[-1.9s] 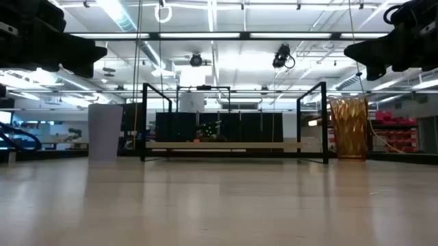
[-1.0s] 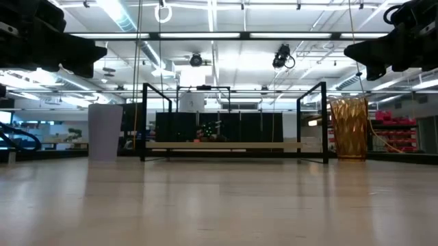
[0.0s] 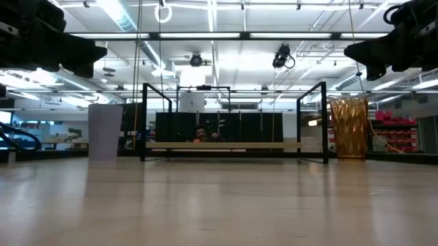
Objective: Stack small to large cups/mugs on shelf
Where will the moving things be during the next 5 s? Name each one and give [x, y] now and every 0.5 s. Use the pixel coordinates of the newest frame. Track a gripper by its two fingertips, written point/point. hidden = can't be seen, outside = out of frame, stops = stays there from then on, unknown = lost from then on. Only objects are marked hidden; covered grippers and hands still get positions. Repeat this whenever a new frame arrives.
robot's left gripper: [106, 53]/[94, 46] [106, 53]/[94, 46] [106, 52]/[94, 45] [106, 35]/[95, 24] outside [111, 14]/[106, 5] [115, 27]/[111, 18] [115, 27]/[111, 19] [116, 33]/[112, 26] [114, 30]/[109, 23] [114, 31]/[109, 23]
robot's right gripper: [345, 53]/[343, 55] [345, 53]/[343, 55] [345, 53]/[343, 55] [346, 30]/[344, 34] outside outside/[354, 4] outside/[358, 1] [367, 6]/[374, 9] [388, 8]/[395, 9] outside [387, 19]/[392, 20]

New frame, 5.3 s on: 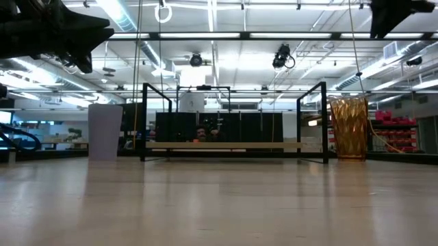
amber faceted tumbler: [350, 128] [350, 128] [350, 128] [350, 128] [347, 128] [343, 127] [339, 127] [339, 127] [336, 127] [333, 127] [326, 128]
robot's left gripper: [114, 31]/[109, 24] [114, 33]/[110, 26] [114, 38]/[110, 31] [114, 41]/[111, 35] [114, 42]/[111, 35] [114, 41]/[111, 35] [114, 41]/[111, 35] [114, 41]/[111, 35] stops
robot's right gripper: [372, 40]/[378, 41] [360, 71]/[367, 70] [353, 88]/[359, 87] [356, 96]/[362, 95] [360, 109]/[366, 108] [341, 107]/[347, 107] [337, 107]/[343, 108] [336, 106]/[341, 107] [331, 105]/[336, 106] [324, 103]/[329, 105] [318, 96]/[323, 97]

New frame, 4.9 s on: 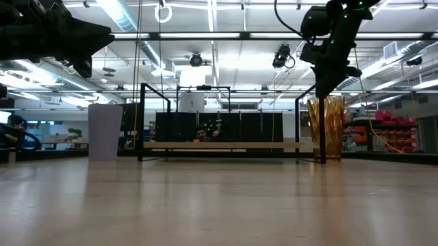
amber faceted tumbler: [326, 128] [326, 128] [326, 128] [325, 128] [324, 128] [329, 125] [349, 103] [328, 60] [289, 44] [266, 66] [260, 87]
robot's right gripper: [318, 97]/[323, 98] [328, 86]/[333, 87] [337, 89]/[345, 90] [332, 105]/[340, 104] [333, 108]/[339, 108] [335, 106]/[335, 106] [363, 79]/[363, 79] [347, 39]/[347, 39] [306, 27]/[306, 27] [279, 47]/[279, 47] [272, 70]/[272, 70]

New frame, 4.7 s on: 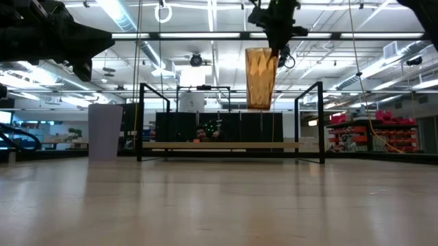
amber faceted tumbler: [261, 77] [260, 93] [268, 101] [275, 108] [272, 109] stops
robot's right gripper: [275, 59]/[275, 59] [272, 73]/[272, 73] [286, 85]/[286, 85] [284, 86]/[284, 86] [282, 88]/[282, 88] [279, 92]/[281, 92] [281, 94]/[284, 94] [278, 89]/[281, 89] [281, 74]/[283, 75] [300, 40]/[303, 40] [321, 71]/[324, 71]

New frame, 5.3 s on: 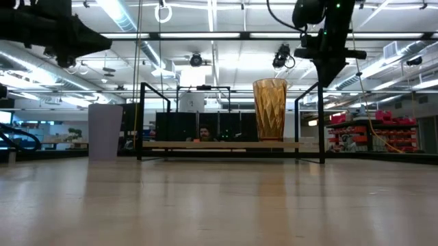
amber faceted tumbler: [270, 109] [270, 109] [270, 109] [269, 109] [268, 109] [267, 109] [266, 109] [266, 109] [265, 109] [261, 109] [255, 109]
lavender plastic cup: [104, 132] [104, 132] [104, 132] [104, 132] [104, 132] [104, 132] [104, 132] [105, 125] [106, 98] [108, 80] [108, 76]
black-framed wooden shelf: [231, 131] [231, 131] [231, 131] [229, 131] [228, 131] [228, 131] [227, 131] [227, 131] [225, 131] [221, 131] [213, 131]
robot's left gripper: [110, 46]/[112, 43] [95, 48]/[97, 46] [89, 42]/[91, 41] [108, 72]/[109, 71] [99, 102]/[103, 101] [103, 113]/[108, 111] [105, 113]/[107, 112] [97, 107]/[97, 107] [103, 78]/[103, 78] [107, 64]/[107, 64] [108, 61]/[108, 61]
robot's right gripper: [322, 87]/[326, 87] [313, 98]/[316, 99] [313, 99]/[315, 99] [311, 99]/[313, 99] [310, 99]/[312, 99] [310, 99]/[313, 99] [310, 99]/[313, 99] [310, 99]/[312, 99] [306, 98]/[309, 99] [298, 97]/[301, 97] [290, 103]/[291, 103]

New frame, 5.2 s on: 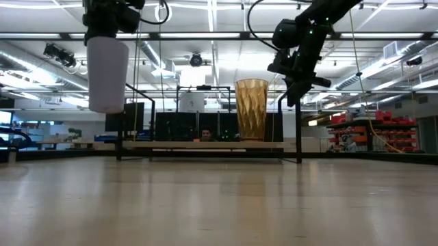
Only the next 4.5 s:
lavender plastic cup: [107, 74] [137, 58] [166, 42] [179, 65] [192, 87] [200, 104] [201, 111] [200, 113] stops
robot's left gripper: [108, 60]/[108, 60] [123, 55]/[123, 55] [155, 30]/[155, 30] [176, 53]/[176, 53] [185, 79]/[185, 79] [192, 89]/[192, 89] [193, 95]/[193, 95] [194, 98]/[195, 98] [194, 98]/[196, 97] [189, 88]/[193, 86]
robot's right gripper: [289, 105]/[290, 106] [288, 84]/[290, 85] [285, 69]/[286, 70] [304, 72]/[305, 72] [311, 58]/[312, 58] [309, 55]/[310, 55] stops

